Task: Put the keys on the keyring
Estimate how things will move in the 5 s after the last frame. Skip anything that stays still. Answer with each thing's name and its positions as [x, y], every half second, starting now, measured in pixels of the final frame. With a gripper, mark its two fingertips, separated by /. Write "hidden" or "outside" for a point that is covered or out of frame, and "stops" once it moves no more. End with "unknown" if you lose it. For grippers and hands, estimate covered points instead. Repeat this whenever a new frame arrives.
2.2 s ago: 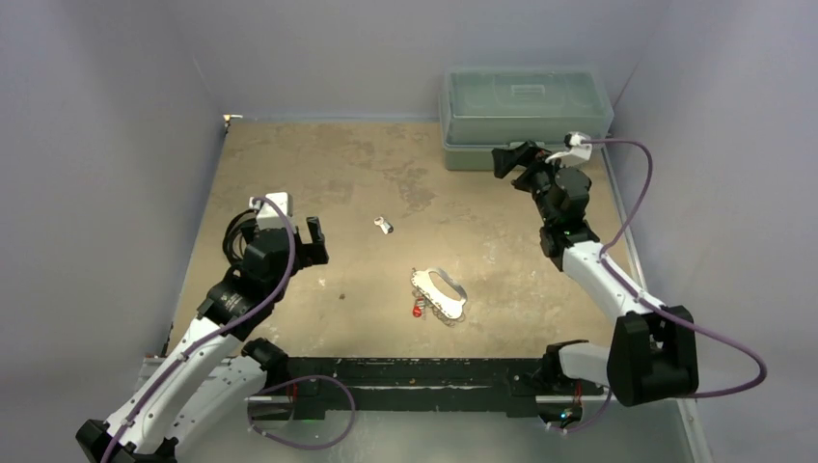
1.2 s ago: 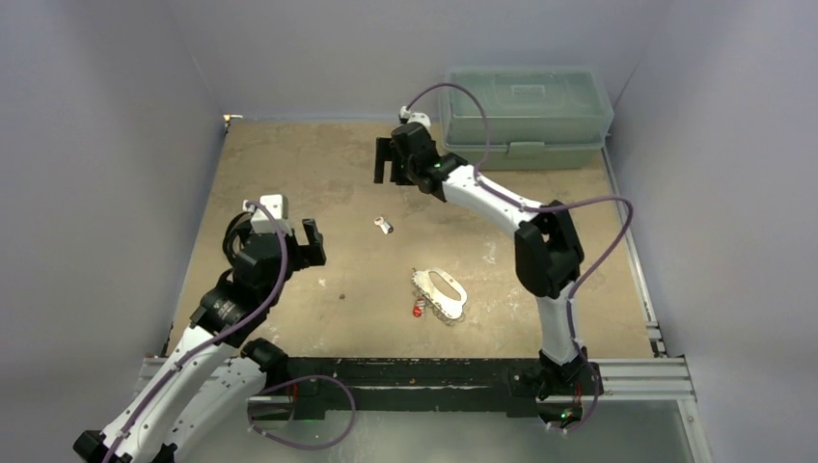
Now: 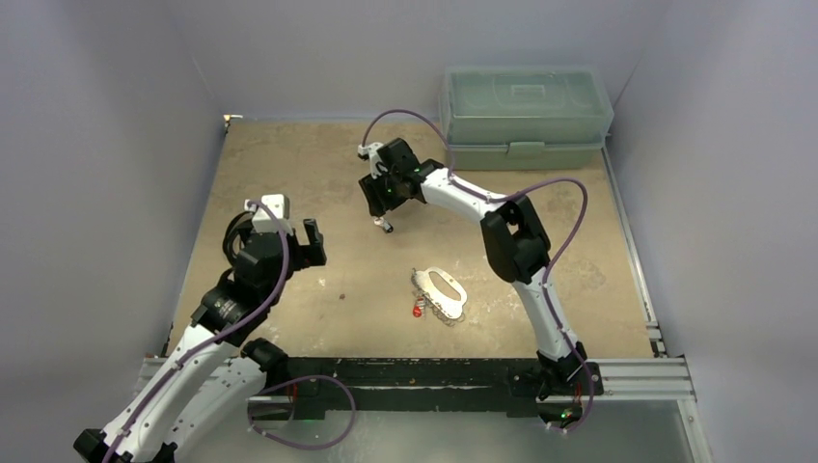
key with black tag: [383, 225] [383, 225] [383, 226] [383, 228] [383, 241] [383, 260] [383, 269] stops
robot's right gripper: [373, 212]/[386, 203] [375, 215]/[382, 209] [381, 219]/[385, 215] [384, 217]/[384, 217] [391, 238]/[391, 238] [386, 266]/[395, 261] [403, 253]/[428, 245] [439, 278]/[448, 278] [436, 289]/[441, 290] [433, 300]/[441, 300] [431, 302]/[439, 302]

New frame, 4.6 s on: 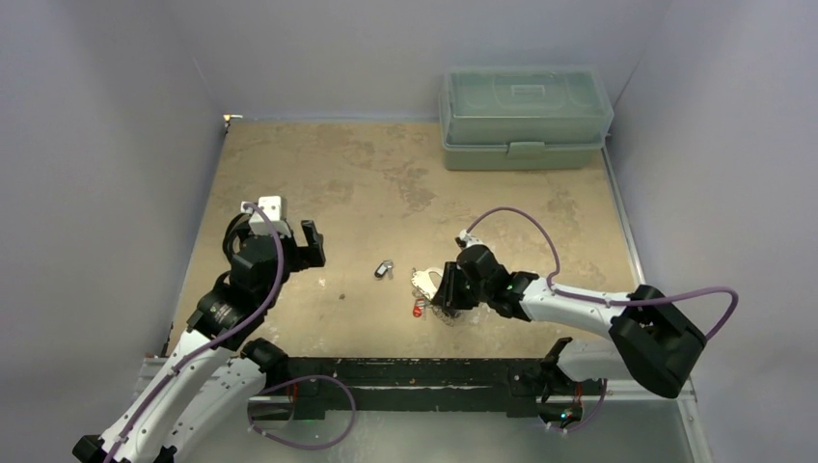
robot's left gripper: [278, 236]/[320, 235] [278, 236]/[320, 235] [278, 236]/[319, 235] [281, 237]/[323, 237] [349, 256]/[375, 262] [402, 291]/[421, 303] [436, 315]/[447, 323] [443, 320]/[448, 324] stops
robot's right gripper: [433, 301]/[441, 301] [431, 302]/[438, 302] [418, 309]/[425, 309] [425, 294]/[434, 293] [447, 306]/[457, 307] [454, 311]/[458, 311] [470, 301]/[474, 302] [476, 291]/[480, 292] stops

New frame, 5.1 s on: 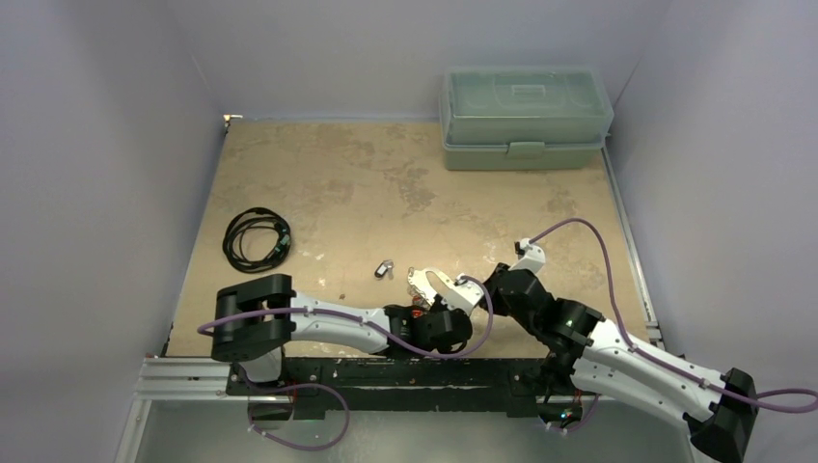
robot's left gripper: [452, 320]/[454, 321] [445, 318]/[446, 319] [438, 317]/[440, 319] [437, 317]/[442, 322] [439, 317]/[444, 321] [441, 316]/[446, 321] [443, 317]/[448, 321] [438, 311]/[449, 321] [407, 285]/[423, 299] [359, 271]/[383, 287] [355, 273]/[378, 290]
robot's right gripper: [475, 289]/[479, 290] [468, 287]/[476, 288] [467, 290]/[476, 291] [467, 291]/[477, 292] [469, 290]/[479, 291] [470, 290]/[488, 293] [471, 292]/[489, 294] [470, 292]/[488, 294] [436, 303]/[449, 304] [436, 316]/[451, 317] [438, 315]/[453, 316]

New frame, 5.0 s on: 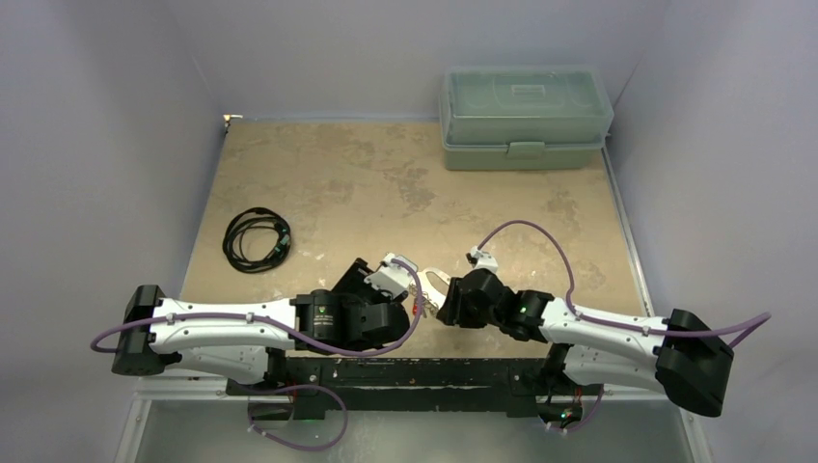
metal keyring plate with rings: [435, 290] [435, 290] [437, 290] [438, 290] [438, 290] [437, 288] [438, 282] [443, 280] [447, 261] [440, 279] [425, 294]
key with red tag: [418, 308] [418, 308] [418, 308] [418, 308] [418, 308] [419, 308] [420, 306] [437, 296] [442, 279] [444, 303] [435, 316]
robot's left gripper: [355, 273]/[378, 290] [355, 274]/[377, 290] [355, 274]/[378, 290] [355, 274]/[377, 290] [356, 274]/[377, 290] [361, 277]/[382, 292] [382, 285]/[400, 301] [400, 282]/[415, 299] [411, 285]/[423, 306] [419, 296]/[426, 319] [415, 292]/[420, 308]
robot's right gripper: [438, 315]/[453, 316] [439, 316]/[454, 317] [445, 317]/[454, 317] [448, 317]/[452, 318] [450, 313]/[450, 313] [451, 309]/[451, 309] [454, 297]/[454, 297] [453, 270]/[453, 270] [455, 255]/[455, 255] [443, 263]/[443, 263] [430, 280]/[430, 280]

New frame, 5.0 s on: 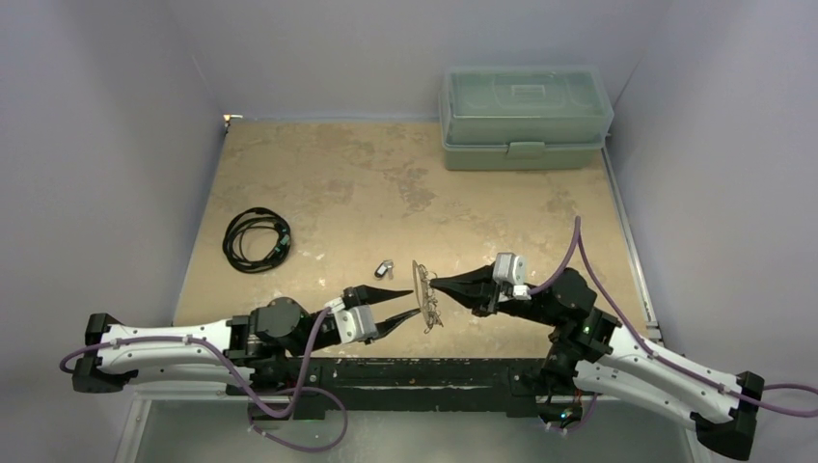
metal keyring plate with rings: [424, 295] [423, 299] [424, 306] [426, 313] [424, 309] [424, 302] [417, 308] [410, 313] [404, 317] [401, 320] [399, 325]
key with red tag: [435, 317] [435, 317] [435, 326] [438, 334] [438, 326] [437, 322] [429, 331] [421, 338] [414, 344] stops
robot's left gripper: [415, 292]/[420, 308] [420, 290]/[425, 305] [424, 294]/[427, 304] [428, 299]/[428, 302] [429, 296]/[429, 298] [426, 289]/[427, 291] [404, 311]/[405, 313] [405, 316]/[406, 318] [406, 316]/[406, 318] [401, 316]/[402, 318] [398, 320]/[398, 322]
robot's right gripper: [430, 281]/[430, 281] [430, 292]/[430, 292] [429, 296]/[429, 296] [427, 298]/[427, 298] [429, 293]/[431, 278] [427, 291]/[429, 266] [421, 303]/[420, 282] [413, 309]/[411, 299] [408, 313]/[407, 304] [409, 319]/[406, 308] [408, 310]/[407, 295]

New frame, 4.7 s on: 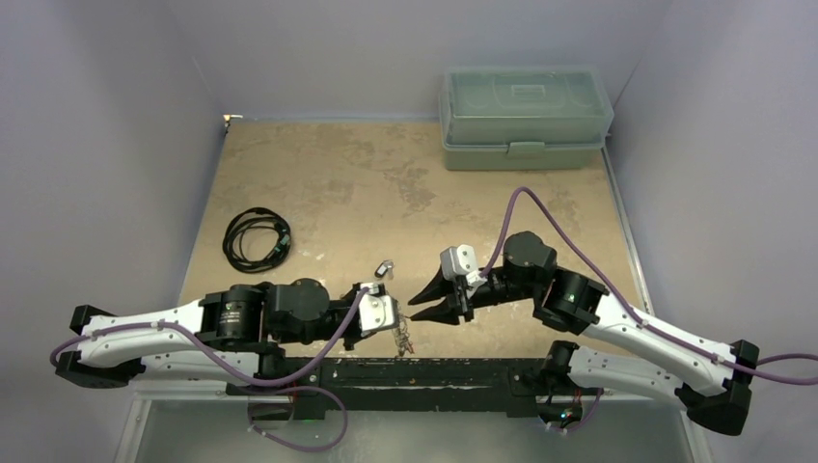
metal keyring plate with rings: [399, 325] [399, 326] [400, 326] [401, 337] [396, 343] [395, 323] [396, 311] [398, 315] [399, 317] [396, 319] [393, 323]
key with red tag: [408, 345] [409, 346] [410, 347] [410, 355] [406, 363] [407, 345] [405, 337] [406, 343] [410, 344] [406, 345] [403, 349]
robot's right gripper: [410, 315]/[408, 303] [408, 314]/[406, 292] [409, 320]/[409, 284] [406, 308]/[409, 275] [400, 307]/[403, 275] [403, 307]/[410, 272] [426, 301]/[433, 264] [414, 317]/[412, 293] [397, 324]/[395, 306] [402, 319]/[400, 298] [397, 314]/[396, 301]

